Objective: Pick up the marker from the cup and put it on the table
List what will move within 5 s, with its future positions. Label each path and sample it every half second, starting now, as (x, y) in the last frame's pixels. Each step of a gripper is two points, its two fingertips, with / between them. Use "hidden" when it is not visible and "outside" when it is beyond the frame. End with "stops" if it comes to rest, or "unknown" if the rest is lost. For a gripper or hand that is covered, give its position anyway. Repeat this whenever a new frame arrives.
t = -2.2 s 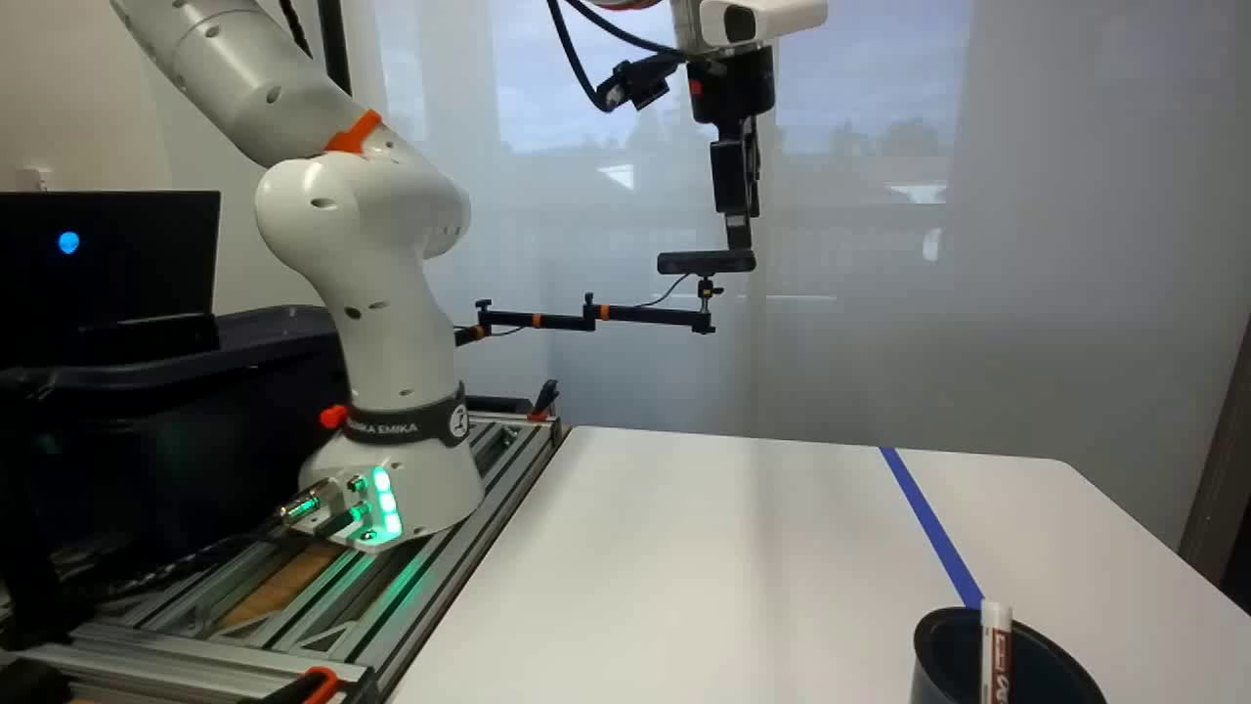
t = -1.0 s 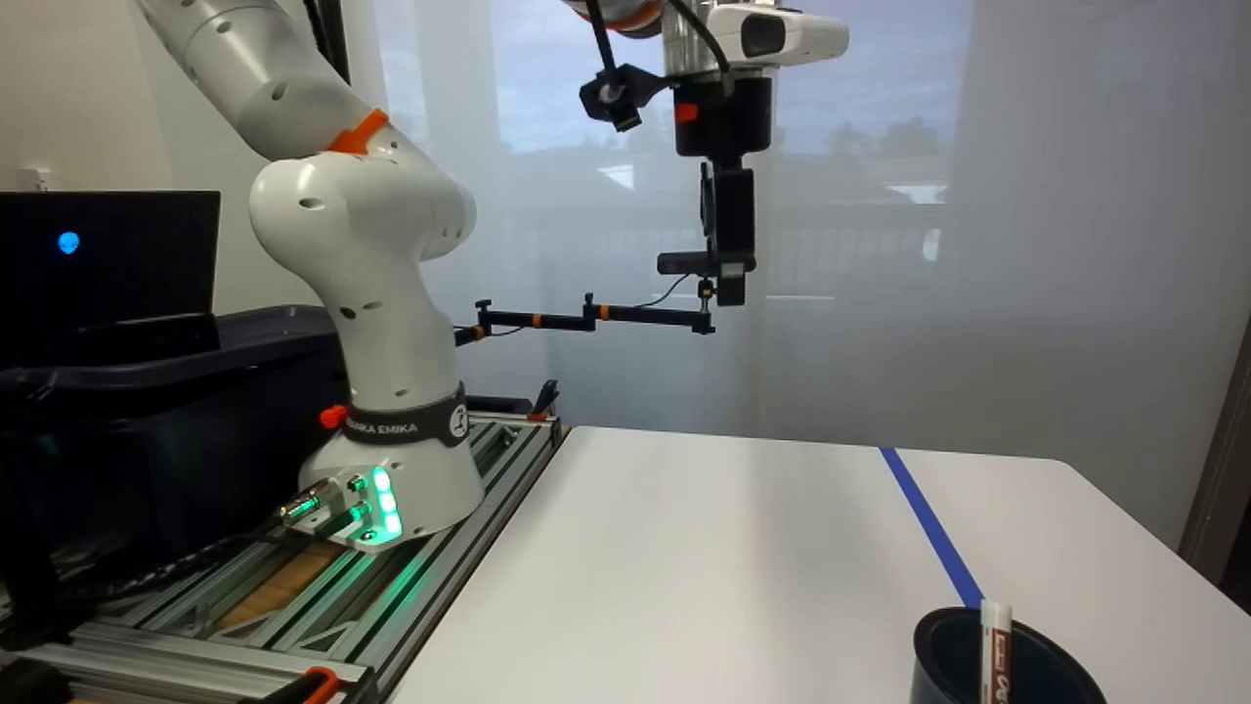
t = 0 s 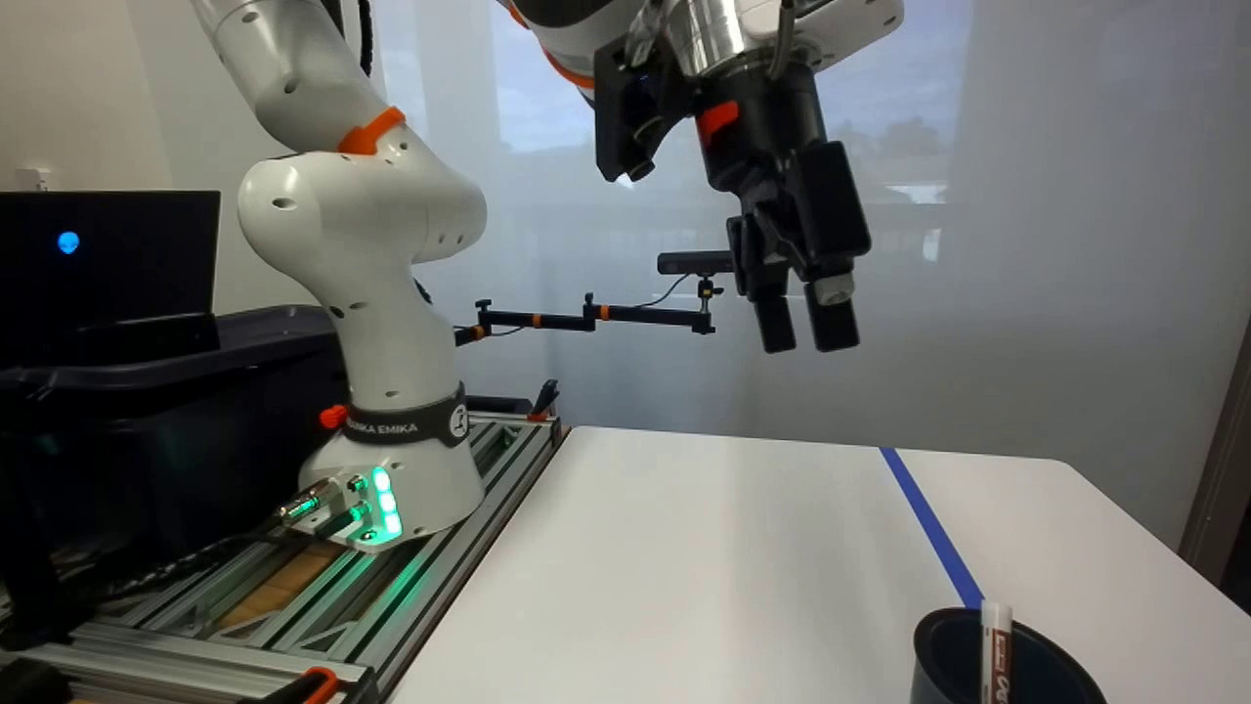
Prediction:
gripper: (838, 348)/(781, 352) (1005, 419)/(872, 420) (994, 449)/(864, 432) (976, 533)/(833, 487) (1048, 560)/(889, 512) (1022, 604)/(875, 552) (1072, 639)/(908, 591) (1083, 640)/(920, 591) (1067, 624)/(911, 581) (1022, 630)/(911, 597) (1007, 634)/(940, 615)

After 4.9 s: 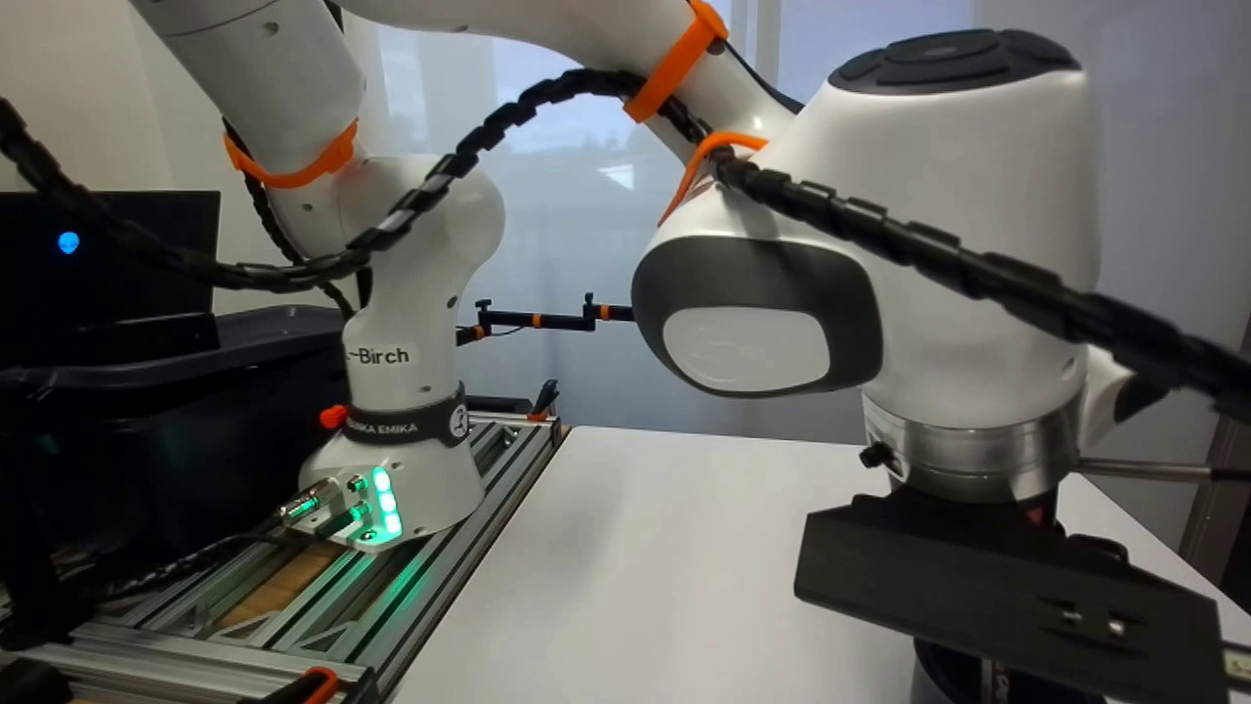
white and red marker: (995, 669) hidden hidden hidden hidden hidden (1002, 612) (958, 578) (927, 559) (934, 580) (941, 600)
gripper: (1000, 633)/(941, 616) (1024, 643)/(949, 624) (1029, 651)/(963, 634) (1038, 648)/(968, 629) (1036, 644)/(981, 630) (1026, 603)/(993, 597) (1005, 499)/(975, 498) (932, 462)/(909, 463) (906, 529)/(889, 533) (938, 595)/(924, 601) (934, 581)/(898, 598)

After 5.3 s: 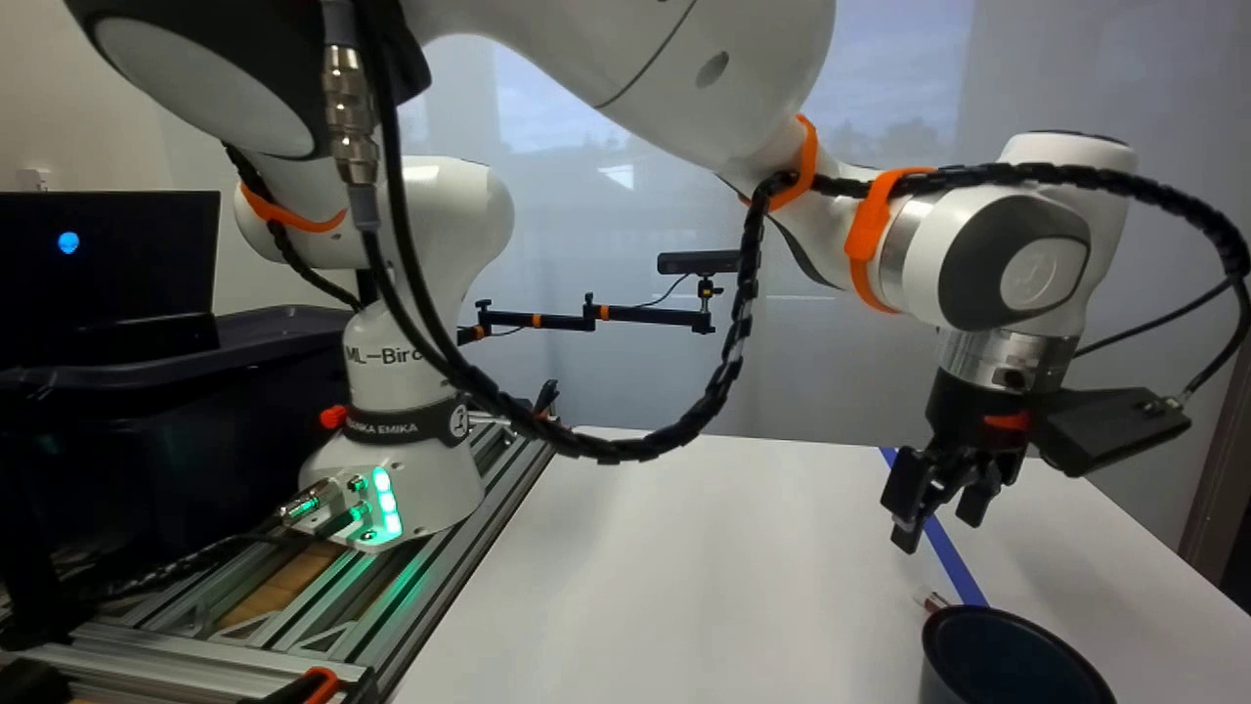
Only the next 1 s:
gripper: (961, 527)/(903, 551) (953, 482)/(905, 503) (954, 477)/(908, 497)

